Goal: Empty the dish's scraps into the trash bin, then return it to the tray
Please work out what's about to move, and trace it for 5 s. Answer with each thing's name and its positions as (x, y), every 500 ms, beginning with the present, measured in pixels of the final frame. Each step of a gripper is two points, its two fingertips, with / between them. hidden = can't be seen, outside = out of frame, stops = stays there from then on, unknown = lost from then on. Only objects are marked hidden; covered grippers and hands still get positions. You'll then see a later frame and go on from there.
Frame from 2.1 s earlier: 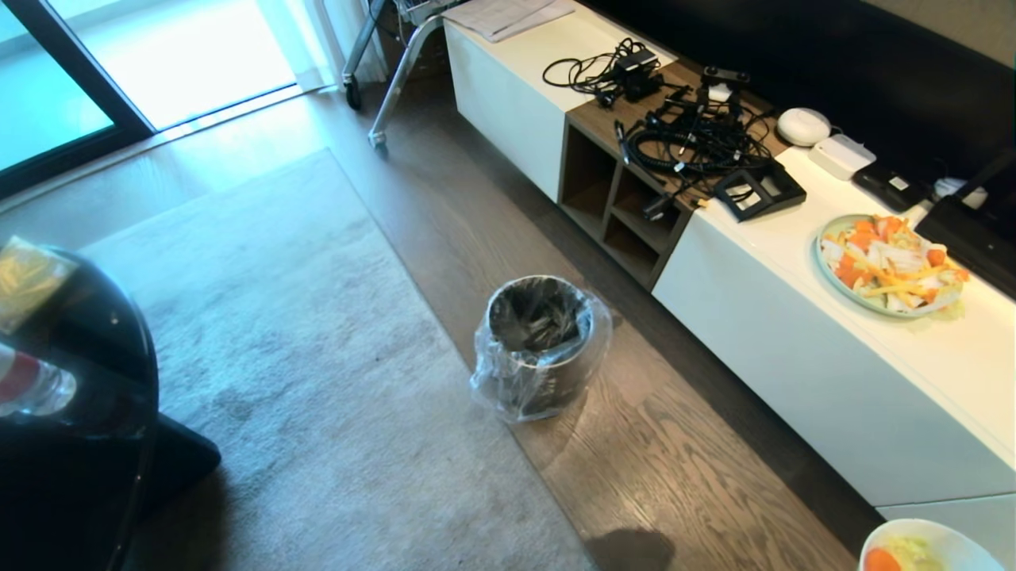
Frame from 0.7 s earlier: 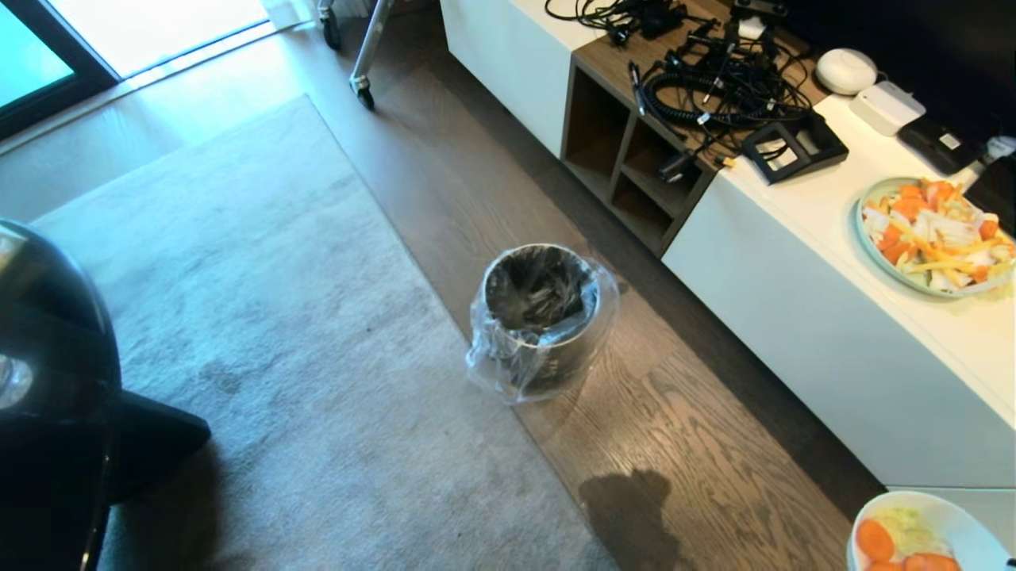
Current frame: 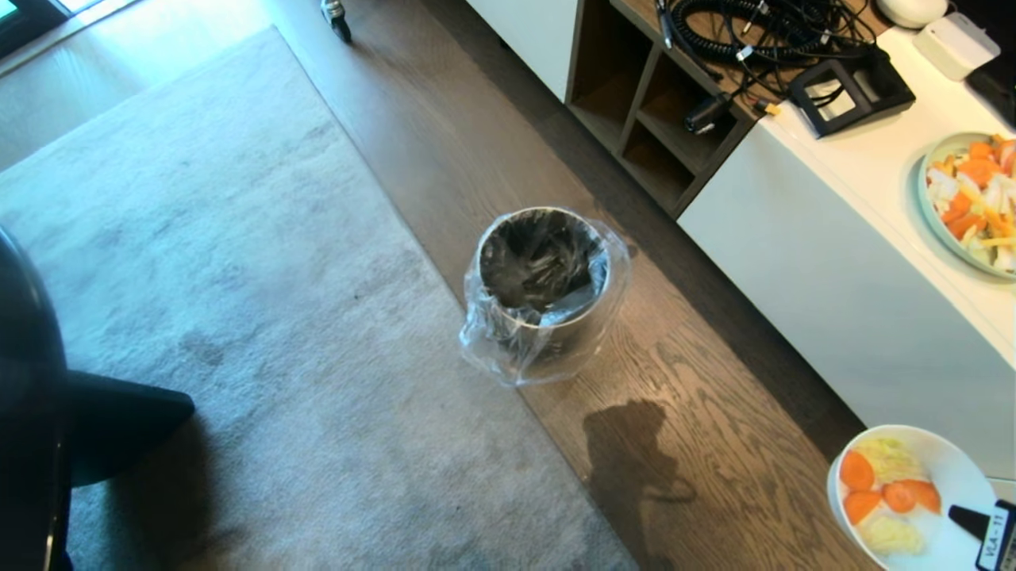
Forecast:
white bowl: (914, 501) (911, 495) (889, 459) (837, 377) (782, 300) (719, 237) (657, 174) (615, 150) (603, 157) (589, 143) (576, 131)
carrot and cabbage scraps: (887, 496) (884, 489) (862, 452) (811, 372) (758, 297) (701, 235) (644, 172) (605, 146) (593, 153) (577, 142) (562, 136)
robot's right gripper: (966, 519)/(970, 521) (963, 508)/(967, 509) (961, 504)/(965, 505) (926, 401)/(929, 403) (811, 296)/(814, 296) (722, 207)/(726, 207) (683, 134)/(686, 133) (652, 109)/(655, 107) (637, 112)/(640, 109) (621, 92)/(623, 89) (607, 73)/(610, 70)

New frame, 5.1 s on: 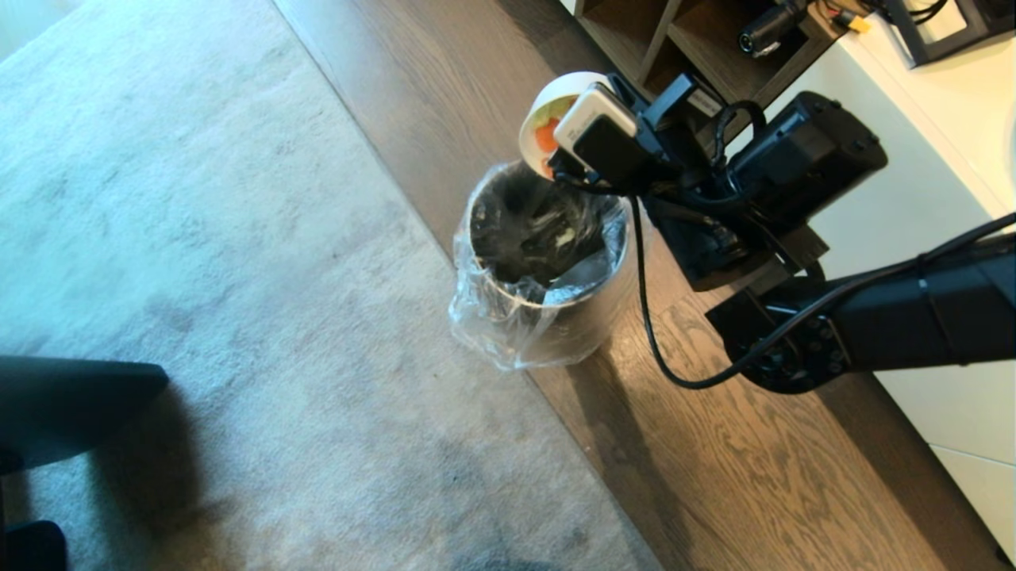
white bowl: (573, 128) (567, 136) (541, 155) (543, 145) (542, 131) (541, 117) (550, 84) (550, 74) (559, 38) (560, 11) (557, 3)
carrot and cabbage scraps: (559, 135) (553, 152) (538, 171) (536, 177) (532, 174) (528, 169) (532, 140) (532, 135) (537, 112) (536, 93) (535, 132)
robot's right gripper: (607, 78)/(609, 75) (604, 88)/(607, 85) (568, 108)/(571, 104) (567, 94)/(570, 91) (570, 59)/(573, 55) (566, 59)/(569, 55) (585, 21)/(589, 17) (589, 8)/(593, 3) outside outside outside

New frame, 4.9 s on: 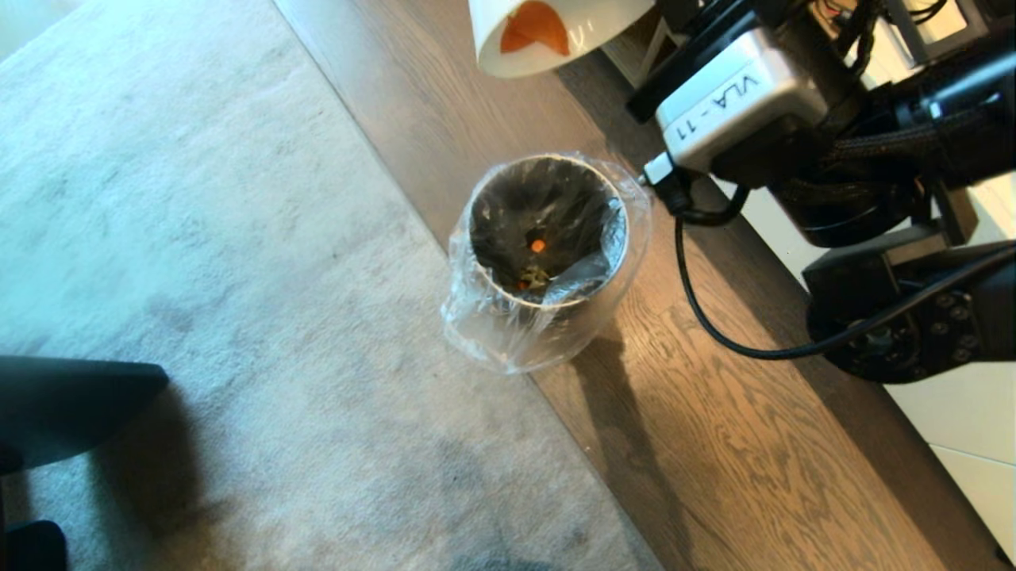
white bowl: (557, 3) hidden hidden (532, 0) hidden (717, 58) (768, 155) (807, 346) (885, 498) (932, 560) (953, 569)
carrot and cabbage scraps: (535, 87) (535, 255) stops
robot's right gripper: outside outside outside outside outside outside (829, 93)/(833, 90) (831, 290)/(835, 288) (928, 468)/(931, 466) (995, 560)/(999, 559) outside

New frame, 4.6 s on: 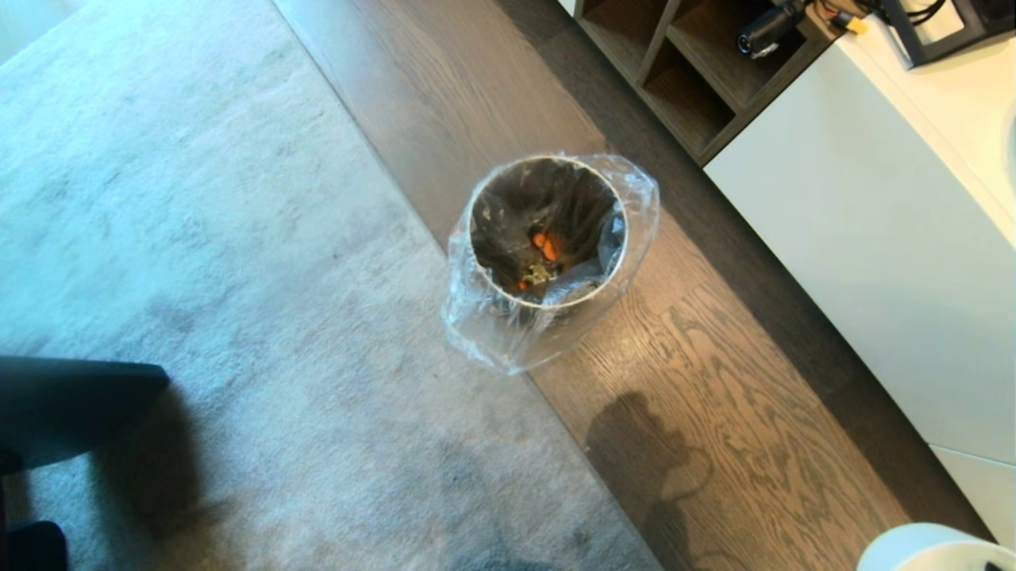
white bowl: (940, 569) (957, 569) (972, 569) stops
carrot and cabbage scraps: (540, 259) (540, 259) (540, 259) (540, 259) (540, 261) (540, 283) (540, 305) (539, 325) (538, 345) (538, 366) (536, 388)

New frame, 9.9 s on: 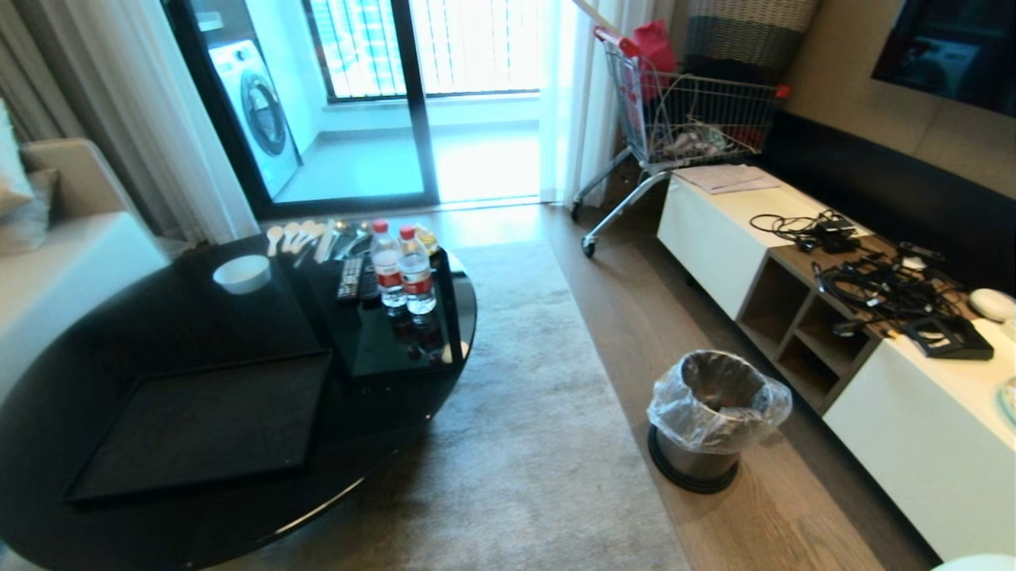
white bowl: (973, 569) (973, 569) (973, 569) (973, 569) (973, 569) (973, 569) (974, 569) (979, 569) (973, 555) (886, 448) (798, 358)
robot's right gripper: outside outside outside outside outside outside outside outside outside outside (800, 310)/(803, 309)

